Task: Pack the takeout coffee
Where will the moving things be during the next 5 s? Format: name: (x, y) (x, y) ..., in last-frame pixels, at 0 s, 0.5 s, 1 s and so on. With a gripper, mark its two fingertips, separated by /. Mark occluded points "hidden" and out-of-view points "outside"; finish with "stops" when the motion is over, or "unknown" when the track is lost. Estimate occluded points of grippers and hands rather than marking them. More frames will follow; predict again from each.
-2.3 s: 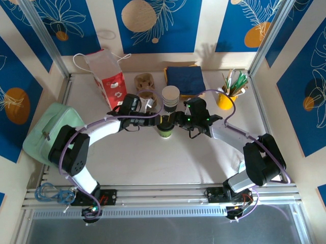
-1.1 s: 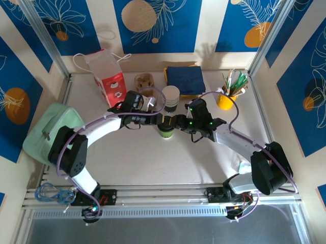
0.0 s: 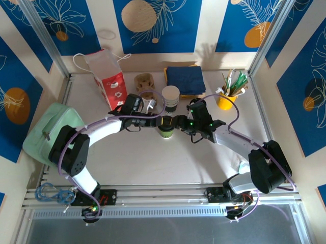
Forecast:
green coffee cup with black lid: (166, 127) (166, 127) (166, 127) (166, 127) (166, 127) (166, 127) (166, 127) (166, 127) (166, 127) (171, 126) (184, 123)
robot's left gripper: (157, 123)/(162, 123) (157, 122)/(162, 122) (155, 119)/(161, 119) (130, 117)/(141, 118) (112, 124)/(127, 124) (111, 126)/(126, 126) stops
robot's right gripper: (173, 123)/(181, 127) (173, 123)/(181, 126) (174, 118)/(183, 121) (165, 115)/(178, 115) (159, 120)/(177, 118) (159, 123)/(177, 120) (160, 123)/(175, 120) (160, 124)/(175, 121) (160, 123)/(174, 121) (161, 123)/(175, 121) (179, 121)/(193, 120)

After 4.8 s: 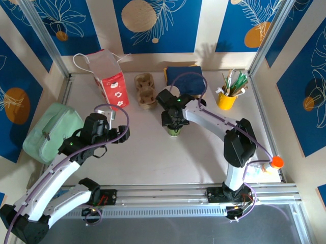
green coffee cup with black lid: (174, 125) (194, 122) (215, 118) (222, 117) (224, 116) stops
robot's left gripper: (112, 129)/(127, 129) (111, 127)/(127, 128) (111, 127)/(126, 128) (108, 128)/(124, 128) (107, 128)/(123, 129) (106, 129)/(122, 129) (104, 130)/(120, 130) (104, 128)/(120, 128) (116, 124)/(129, 123) (134, 113)/(144, 110) (136, 103)/(147, 101)
robot's right gripper: (169, 122)/(183, 120) (191, 119)/(205, 119) (212, 114)/(226, 117) (223, 110)/(236, 115) (223, 109)/(237, 114) (223, 107)/(237, 112) (225, 102)/(240, 108) (199, 104)/(215, 109) (186, 114)/(200, 117) (183, 110)/(197, 112) (186, 111)/(199, 114)

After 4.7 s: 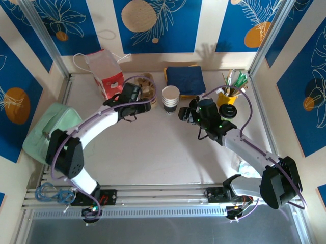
brown pulp cup carrier: (146, 89) (146, 89) (146, 89) (146, 89) (146, 89) (147, 89) (146, 88) (145, 83) (143, 85) (141, 103) (141, 126)
robot's left gripper: (136, 108)/(147, 105) (135, 100)/(144, 98) (135, 101)/(143, 100) (137, 101)/(143, 100) (137, 100)/(142, 99) (138, 100)/(141, 99) (140, 95)/(141, 95) (139, 87)/(140, 87) (133, 90)/(133, 90) (127, 112)/(127, 112) (127, 132)/(128, 132)
robot's right gripper: (183, 111)/(197, 113) (187, 111)/(200, 114) (186, 111)/(199, 114) (187, 111)/(200, 114) (188, 112)/(200, 115) (188, 113)/(201, 116) (188, 113)/(201, 117) (188, 113)/(201, 117) (185, 110)/(198, 113) (170, 117)/(182, 115) (149, 125)/(160, 117)

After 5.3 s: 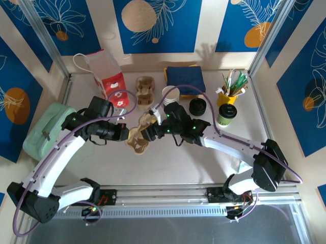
robot's left gripper: (128, 135)/(128, 135) (128, 135)/(128, 135) (128, 135)/(128, 135) (129, 134)/(129, 134) (129, 135)/(129, 135) (129, 135)/(129, 135) (129, 135)/(129, 135) (129, 134)/(129, 134) (123, 132)/(129, 132) (90, 105)/(107, 103) (84, 88)/(98, 82)
robot's right gripper: (143, 131)/(153, 121) (143, 136)/(153, 125) (140, 138)/(149, 127) (140, 138)/(149, 128) (141, 135)/(147, 129) (140, 137)/(148, 129) (141, 137)/(147, 130) (141, 136)/(147, 130) (142, 135)/(147, 129) (144, 134)/(149, 129) (145, 133)/(150, 129)

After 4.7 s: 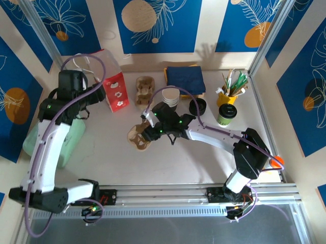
brown pulp cup carrier: (144, 130) (145, 129) (145, 129) (146, 130) (147, 130) (153, 131) (163, 133) (172, 133) (179, 131) (173, 127) (166, 122)
red and white paper bag: (108, 80) (108, 80) (108, 80) (107, 81) (108, 88) (112, 103) (118, 118) (135, 126) (151, 132) (153, 134) (155, 136)
robot's left gripper: (81, 95)/(99, 90) (88, 80)/(98, 75) (88, 75)/(95, 71) (89, 76)/(93, 75) (93, 79)/(93, 79) (94, 97)/(94, 97) (103, 114)/(103, 114) (119, 123)/(119, 123) (136, 127)/(136, 127) (139, 130)/(139, 130) (133, 130)/(139, 126)
robot's right gripper: (144, 134)/(149, 129) (146, 133)/(151, 129) (146, 133)/(151, 129) (147, 134)/(152, 130) (147, 134)/(152, 130) (151, 131)/(156, 127) (163, 134)/(168, 129) (173, 134)/(178, 129) (180, 134)/(186, 129) (171, 126)/(177, 120) (166, 121)/(172, 113)

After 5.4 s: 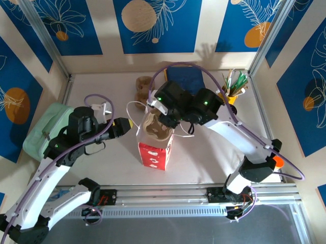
brown pulp cup carrier: (161, 119) (160, 122) (158, 127) (157, 132) (156, 136) (154, 139) (155, 141) stops
red and white paper bag: (156, 138) (156, 138) (156, 138) (156, 138) (154, 141) (154, 144) stops
robot's left gripper: (125, 125)/(132, 123) (118, 123)/(126, 122) (116, 124)/(124, 122) (114, 123)/(122, 122) (114, 124)/(122, 122) (114, 124)/(122, 122) (115, 125)/(123, 123) (131, 128)/(137, 128) (137, 133)/(141, 133) (138, 137)/(141, 138) (138, 135)/(140, 135)
robot's right gripper: (165, 118)/(170, 109) (164, 119)/(168, 110) (162, 122)/(166, 113) (161, 129)/(164, 120) (160, 135)/(164, 126) (158, 139)/(161, 130) (160, 143)/(163, 134) stops

